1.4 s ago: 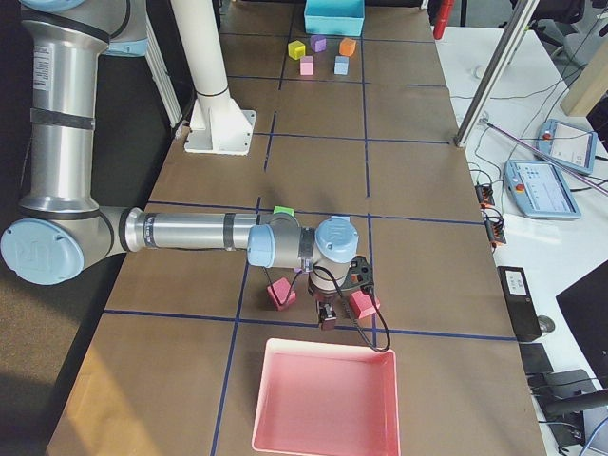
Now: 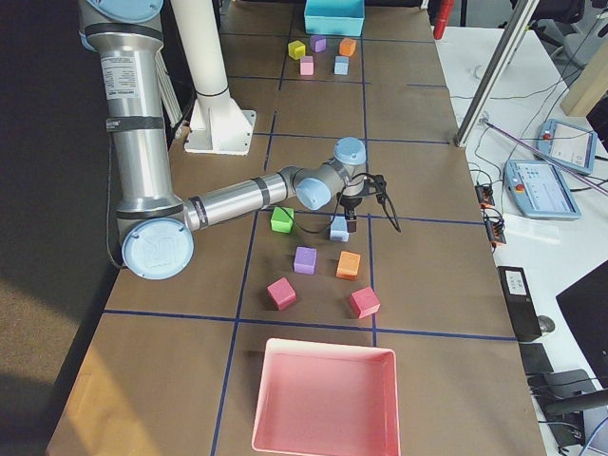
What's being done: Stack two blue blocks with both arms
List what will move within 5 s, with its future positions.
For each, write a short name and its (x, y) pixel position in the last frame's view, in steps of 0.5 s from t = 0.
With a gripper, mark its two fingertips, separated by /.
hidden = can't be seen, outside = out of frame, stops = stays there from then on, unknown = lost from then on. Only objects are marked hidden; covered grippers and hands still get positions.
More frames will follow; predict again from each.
light blue block: (339, 228) (339, 228) (339, 228) (339, 228) (339, 227) (339, 226) (343, 193) (339, 151) (333, 131) stops
robot's right gripper: (348, 208)/(351, 231) (340, 207)/(342, 228) (338, 211)/(340, 232) (340, 207)/(342, 228) (339, 214)/(341, 235) (335, 221)/(337, 239) (340, 199)/(342, 211) (335, 141)/(335, 151) (327, 125)/(327, 135) stops

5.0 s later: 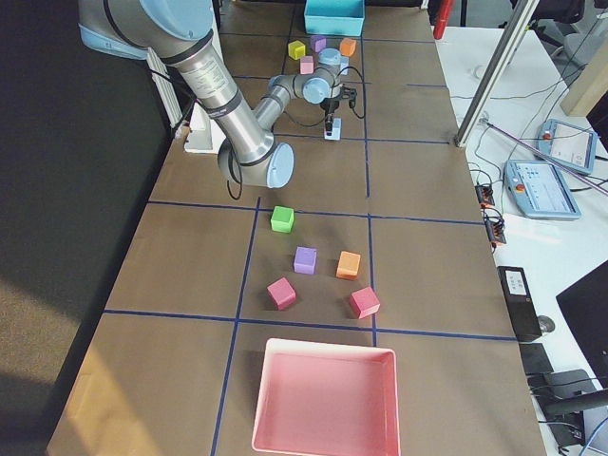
light blue block: (341, 66) (341, 66) (341, 66) (341, 66) (341, 66) (341, 66) (344, 67) (348, 69) (347, 80) (341, 99) (337, 114)
robot's left gripper: outside outside outside/(348, 4) (348, 26)/(347, 34) (343, 43)/(343, 53) (344, 54)/(343, 64) (341, 62)/(340, 72) (342, 68)/(341, 75) (354, 78)/(353, 83) (342, 103)/(341, 110) (335, 116)/(333, 123)
robot's right gripper: (330, 126)/(329, 135) (340, 115)/(339, 130) (355, 128)/(360, 145) (334, 193)/(347, 216) (306, 231)/(318, 258) (305, 232)/(316, 260) (304, 233)/(315, 261) (303, 234)/(314, 262) (303, 234)/(314, 262) (303, 236)/(314, 264) (303, 238)/(313, 267)

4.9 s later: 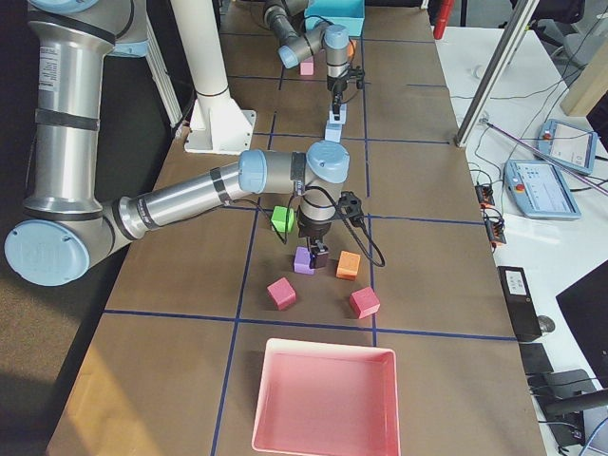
robot's left gripper: (336, 115)/(335, 122) (332, 118)/(331, 125) (332, 118)/(330, 127) (338, 106)/(335, 119) (352, 60)/(346, 72) (356, 3)/(348, 13) outside outside stops
robot's right gripper: (303, 238)/(314, 266) (303, 239)/(313, 268) (303, 240)/(313, 269) (303, 240)/(313, 269) (299, 250)/(308, 279) (298, 268)/(304, 300) (299, 275)/(305, 307) stops

